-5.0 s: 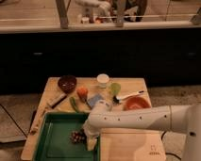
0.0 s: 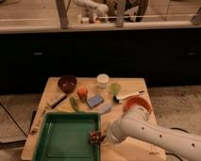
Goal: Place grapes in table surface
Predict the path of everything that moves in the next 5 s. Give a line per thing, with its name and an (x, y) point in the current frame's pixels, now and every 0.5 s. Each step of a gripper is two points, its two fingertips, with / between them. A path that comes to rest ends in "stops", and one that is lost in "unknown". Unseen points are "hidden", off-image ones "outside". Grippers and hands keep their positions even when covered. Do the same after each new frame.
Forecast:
bunch of dark red grapes: (99, 137) (103, 138) (106, 139) (110, 140) (114, 140) (117, 141) (122, 145) (128, 150) stops
robot's right gripper: (101, 140)/(101, 138) (105, 142)/(105, 140) (108, 143)/(108, 141) (112, 145)/(111, 141) (115, 146)/(115, 139) (118, 151)/(117, 133) (119, 149)/(118, 135) (121, 153)/(119, 131) (122, 155)/(120, 128) stops

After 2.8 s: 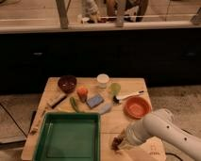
bunch of dark red grapes: (120, 142) (126, 149) (128, 150) stops
robot's right gripper: (119, 151)/(117, 133) (120, 152)/(118, 132) (122, 155)/(120, 128) stops

